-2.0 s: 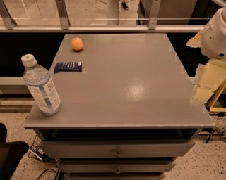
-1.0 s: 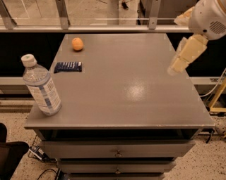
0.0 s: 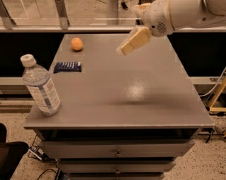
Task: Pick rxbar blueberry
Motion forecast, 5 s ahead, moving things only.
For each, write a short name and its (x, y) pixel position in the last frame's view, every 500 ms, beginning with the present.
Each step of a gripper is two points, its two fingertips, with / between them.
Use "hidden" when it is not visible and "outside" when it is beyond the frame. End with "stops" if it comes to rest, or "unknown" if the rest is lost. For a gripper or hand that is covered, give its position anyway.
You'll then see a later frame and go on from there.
robot gripper: (119, 52)/(132, 9) (114, 54)/(126, 12) (100, 59)/(109, 21) (87, 65)/(95, 30) (78, 70)/(85, 36) (72, 75)/(80, 44) (67, 79)/(75, 50) (65, 80)/(74, 53) (64, 77)/(72, 53) (63, 72)/(71, 54) (63, 68)/(69, 54)

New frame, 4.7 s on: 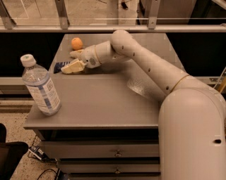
robot gripper: (63, 70)/(70, 54) (63, 67)/(69, 55) (64, 64)/(67, 56) stops

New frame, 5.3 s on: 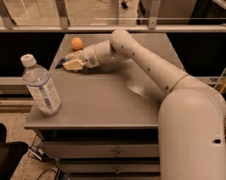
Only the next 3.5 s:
dark blue snack bar: (69, 65) (69, 65) (69, 65) (69, 65) (67, 64) (64, 60) (57, 51) (55, 44)
robot gripper: (64, 64)/(66, 57) (64, 64)/(66, 57) (64, 64)/(66, 57) (63, 64)/(66, 57) (61, 64)/(64, 57) (58, 61)/(60, 53) (50, 51)/(52, 44) (47, 45)/(49, 37)

